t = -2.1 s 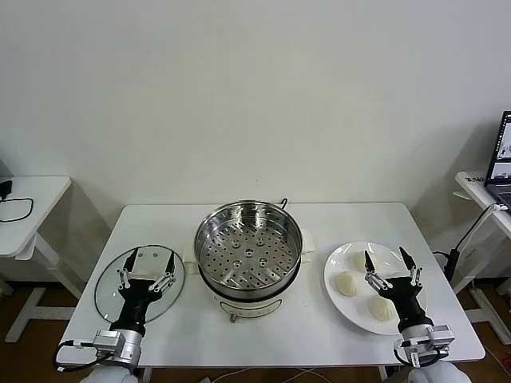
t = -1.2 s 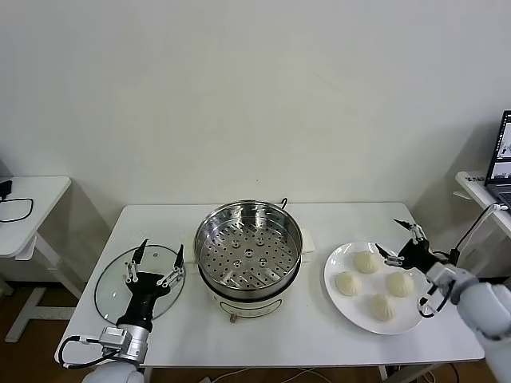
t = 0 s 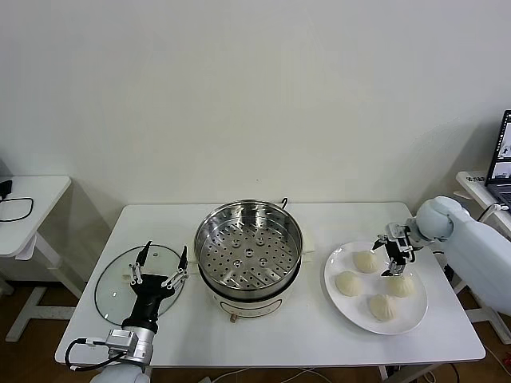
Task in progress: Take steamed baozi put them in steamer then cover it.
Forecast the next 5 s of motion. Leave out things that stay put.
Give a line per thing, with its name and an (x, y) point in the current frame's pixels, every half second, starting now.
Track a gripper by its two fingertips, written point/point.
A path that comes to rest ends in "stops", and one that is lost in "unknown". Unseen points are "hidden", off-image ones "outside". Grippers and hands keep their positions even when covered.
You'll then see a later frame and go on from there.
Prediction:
white baozi: (366, 262) (366, 262) (366, 261) (361, 246) (329, 219) (287, 212) (265, 221) (248, 227) stops
robot's left gripper: (148, 241)/(185, 246) (146, 241)/(184, 245) (146, 240)/(184, 245) (146, 240)/(184, 244) (140, 241)/(178, 246) (130, 242)/(168, 246) (119, 244)/(157, 247) (118, 243)/(156, 247) (120, 243)/(159, 247) (126, 242)/(164, 246) (130, 243)/(168, 248)
robot's right gripper: (375, 249)/(383, 275) (369, 249)/(377, 275) (369, 252)/(375, 273) (363, 229)/(374, 251) (310, 199)/(333, 214) (261, 206)/(286, 213) (241, 216)/(264, 220) (237, 223)/(264, 227) (254, 198)/(283, 211) (319, 205)/(339, 232) (352, 239)/(364, 269)

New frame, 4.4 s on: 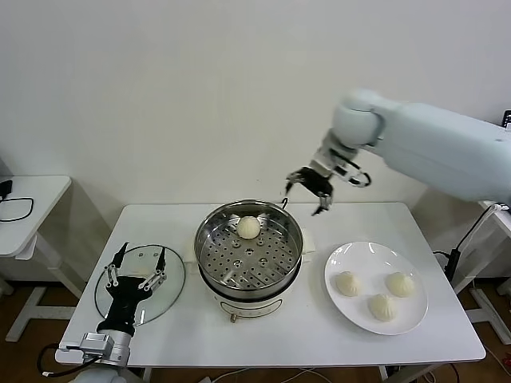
white baozi: (348, 283) (348, 283) (348, 283) (348, 283) (348, 283) (347, 283) (351, 275) (342, 253) (301, 237) (253, 241) (227, 248)
robot's left gripper: (125, 242)/(163, 247) (130, 243)/(168, 248) (131, 243)/(169, 248) (130, 244)/(168, 248) (132, 244)/(169, 249) (133, 245)/(170, 250) (133, 244)/(170, 249) (132, 242)/(170, 247) (122, 239)/(161, 243) (111, 241)/(150, 244) (106, 243)/(145, 247)
robot's right gripper: (306, 199)/(329, 224) (349, 234)/(362, 263) (355, 256)/(364, 285) (354, 267)/(361, 295) (354, 269)/(360, 297) (352, 272)/(357, 295) (360, 263)/(365, 287) (345, 232)/(352, 260) (293, 220)/(301, 248) (249, 228)/(255, 253) (227, 236)/(231, 260)

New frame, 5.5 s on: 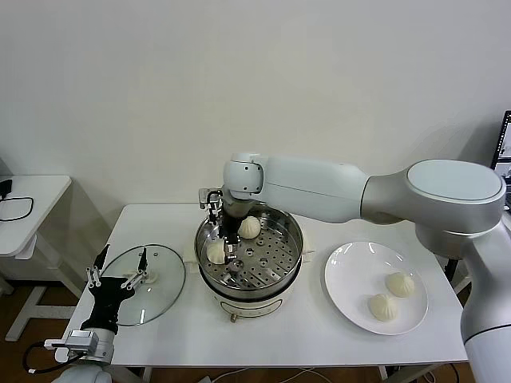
white baozi: (382, 307) (382, 307) (382, 307) (382, 307) (382, 307) (382, 307) (382, 299) (381, 290) (358, 253) (310, 221) (267, 229)
robot's left gripper: (106, 244)/(145, 247) (108, 244)/(147, 247) (115, 244)/(153, 247) (119, 245)/(157, 249) (121, 246)/(159, 249) (122, 246)/(160, 250) (122, 246)/(160, 250) (124, 244)/(162, 249) (126, 243)/(164, 247) (120, 243)/(158, 247) (110, 246)/(148, 249)
robot's right gripper: (227, 235)/(232, 263) (281, 215)/(289, 244) (367, 250)/(377, 282) (393, 280)/(403, 311) (387, 289)/(397, 320) (382, 293)/(391, 323) (382, 295)/(390, 321) (383, 285)/(391, 310) (352, 232)/(365, 259) (295, 203)/(320, 221) (248, 229)/(277, 235)

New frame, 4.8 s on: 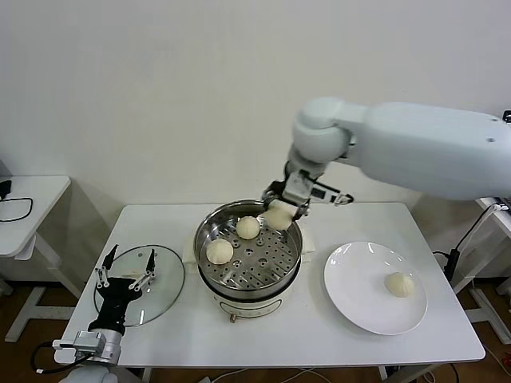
white baozi: (279, 217) (250, 248) (244, 266) (243, 270) (243, 274) stops
robot's left gripper: (115, 245)/(153, 248) (106, 247)/(145, 251) (104, 249)/(142, 252) (102, 250)/(140, 253) (104, 250)/(142, 253) (109, 248)/(148, 252) (113, 248)/(152, 252) (117, 248)/(155, 253) stops
robot's right gripper: (263, 214)/(291, 224) (237, 249)/(266, 251) (232, 266)/(261, 266) (231, 277)/(261, 276) (235, 263)/(269, 265) (305, 230)/(335, 251) (370, 239)/(388, 267) (398, 258)/(410, 286) (404, 271)/(415, 299) (401, 272)/(411, 300) (400, 272)/(408, 295)

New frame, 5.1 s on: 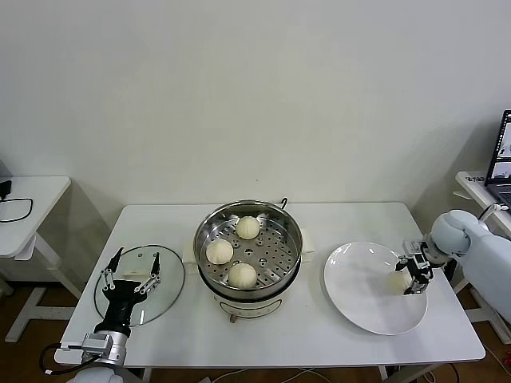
white baozi: (399, 282) (386, 255) (338, 232) (295, 230) (274, 241) (270, 248) (270, 252) stops
robot's left gripper: (120, 247)/(158, 252) (123, 246)/(160, 251) (120, 244)/(158, 249) (114, 243)/(151, 248) (107, 246)/(144, 250) (105, 246)/(142, 250) (105, 247)/(142, 250) (108, 244)/(146, 248) (114, 241)/(152, 245) (128, 238)/(165, 242) (137, 238)/(173, 243)
robot's right gripper: (400, 270)/(408, 294) (383, 241)/(391, 266) (337, 217)/(347, 243) (295, 218)/(304, 243) (274, 230)/(283, 253) (271, 237)/(280, 259) (271, 234)/(281, 261) (294, 211)/(302, 240) (324, 169)/(318, 200) (373, 135)/(347, 158) (406, 173)/(370, 182)

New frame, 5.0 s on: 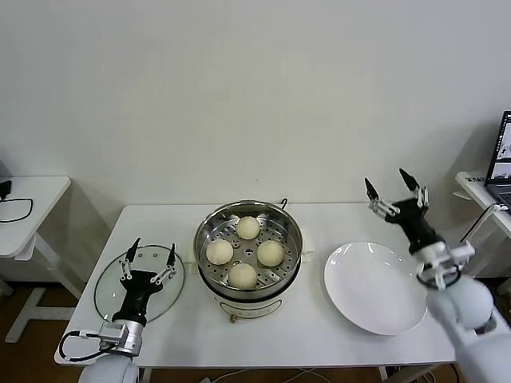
round glass lid: (140, 286) (140, 286) (140, 286) (140, 286) (140, 286) (140, 286) (140, 286) (140, 286) (133, 281) (123, 263) (139, 243)
robot's left gripper: (137, 238)/(173, 243) (136, 240)/(173, 247) (129, 254)/(158, 269) (133, 272)/(148, 290) (130, 270)/(139, 287) (131, 259)/(138, 276) (132, 248)/(139, 266) (139, 255)/(142, 264) (139, 255)/(139, 257) (117, 234)/(119, 237) (124, 206)/(126, 208)
robot's right gripper: (406, 173)/(370, 182) (417, 229)/(380, 229) (418, 253)/(381, 248) (415, 260)/(379, 255) (411, 263)/(376, 258) (412, 265)/(377, 260) (413, 267)/(377, 263) (410, 268)/(374, 264) stops

